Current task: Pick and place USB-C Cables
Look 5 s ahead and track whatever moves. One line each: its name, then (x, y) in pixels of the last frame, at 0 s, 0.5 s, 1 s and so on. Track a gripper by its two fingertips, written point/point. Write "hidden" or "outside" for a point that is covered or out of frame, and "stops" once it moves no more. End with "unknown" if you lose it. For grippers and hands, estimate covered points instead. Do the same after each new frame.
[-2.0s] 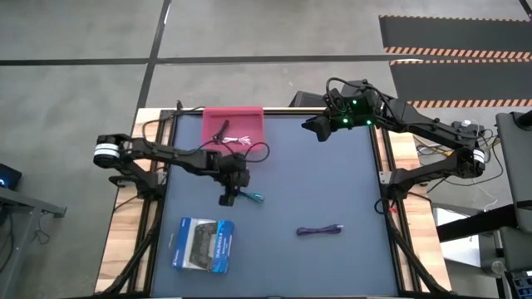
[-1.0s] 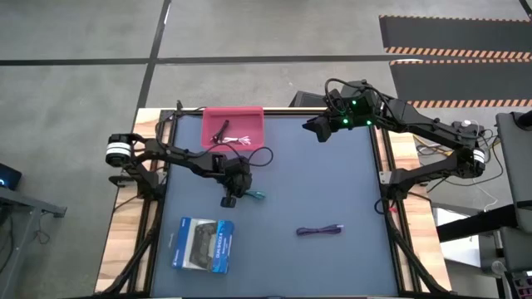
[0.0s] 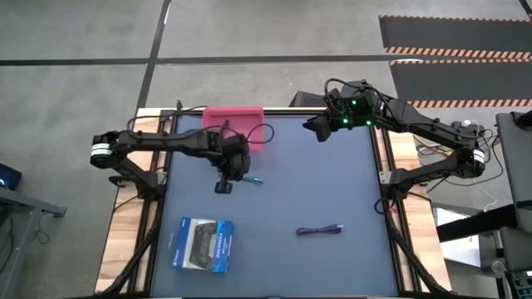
teal bundled USB-C cable: (244, 179) (244, 146) (240, 128) (236, 115) (237, 114) (237, 114) (238, 113) (237, 114) stops
robot's left gripper: (240, 178)/(240, 179) (239, 144)/(239, 145) (231, 123)/(231, 124) (235, 115)/(235, 116) (235, 115)/(235, 115) (237, 114)/(237, 114) (236, 112)/(236, 113) (236, 112)/(236, 113) (234, 110)/(235, 114) (238, 105)/(239, 108) (249, 106)/(250, 110)
robot's right gripper: (303, 125)/(307, 122) (303, 125)/(307, 122) (303, 125)/(307, 122) (303, 124)/(307, 121) (303, 123)/(307, 119) (304, 122)/(308, 118) (304, 121)/(308, 118) (304, 121)/(308, 118) (304, 121)/(308, 118) (304, 122)/(308, 118) (304, 150)/(307, 146)

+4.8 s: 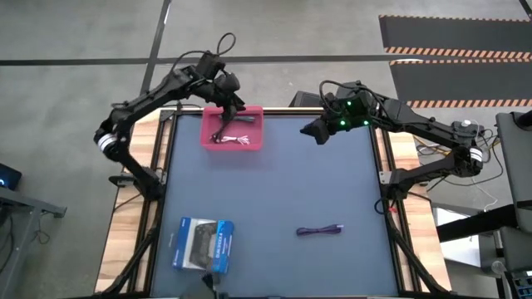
purple bundled USB-C cable: (320, 230) (320, 230) (320, 230) (320, 230) (320, 230) (320, 230) (318, 223) (314, 206) (309, 189) (296, 154) (283, 125)
robot's left gripper: (244, 105)/(245, 108) (257, 117)/(257, 122) (259, 133)/(258, 138) (256, 134)/(256, 138) (256, 129)/(256, 133) (255, 129)/(256, 134) (255, 130)/(256, 134) (256, 130)/(256, 134) (257, 126)/(258, 131) (259, 117)/(260, 122) (257, 104)/(258, 108)
robot's right gripper: (300, 131)/(304, 128) (317, 179)/(319, 174) (328, 212)/(329, 205) (327, 230)/(327, 223) (322, 235)/(322, 228) (322, 235)/(323, 229) (321, 236)/(322, 229) (322, 232)/(322, 231) (314, 203)/(315, 203) (295, 155)/(295, 155) (282, 126)/(282, 125)

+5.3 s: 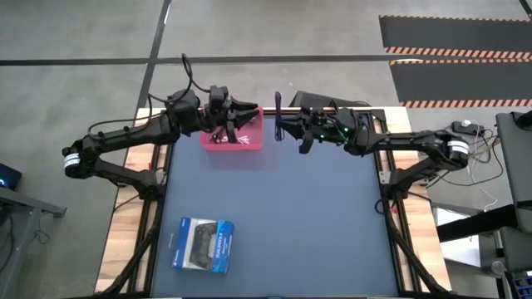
purple bundled USB-C cable: (278, 116) (272, 115) (269, 117) (265, 119) (259, 121) (253, 122) (242, 119) (235, 119) (234, 124) stops
robot's left gripper: (257, 104)/(258, 109) (262, 109)/(263, 114) (271, 112)/(272, 120) (274, 114)/(274, 117) (273, 115)/(273, 116) (266, 120)/(266, 121) (245, 114)/(245, 115) (242, 120)/(242, 121) (238, 122)/(238, 123) (241, 124)/(241, 125) (242, 126)/(242, 126)
robot's right gripper: (277, 120)/(277, 120) (270, 119)/(270, 118) (268, 122)/(268, 121) (268, 123)/(268, 122) (269, 123)/(268, 119) (280, 121)/(281, 115) (288, 115)/(291, 107) stops

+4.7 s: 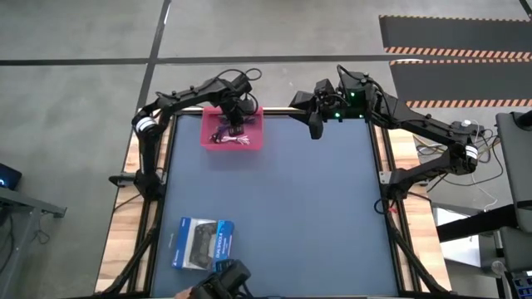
robot's right gripper: (289, 114)/(292, 107) (288, 116)/(291, 109) (287, 118)/(290, 111) (287, 119)/(290, 111) (287, 119)/(290, 111) (287, 119)/(290, 111) (286, 118)/(288, 110) (278, 131)/(279, 121) stops

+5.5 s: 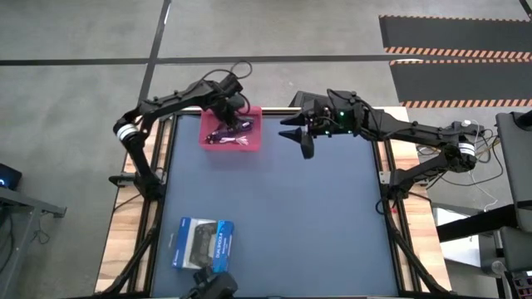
robot's left gripper: (232, 119)/(236, 125) (229, 119)/(232, 121) (230, 121)/(231, 121) (239, 121)/(239, 122) (238, 141)/(238, 141) (220, 153)/(220, 153) (211, 177)/(211, 177) (202, 182)/(202, 182) stops
robot's right gripper: (279, 132)/(280, 123) (283, 125)/(286, 117) (286, 122)/(288, 114) (284, 118)/(285, 114) (288, 108)/(288, 108) (287, 110)/(287, 110) (293, 114)/(293, 114) (311, 126)/(311, 126) (323, 134)/(323, 134) (335, 139)/(335, 139) (340, 144)/(340, 144)

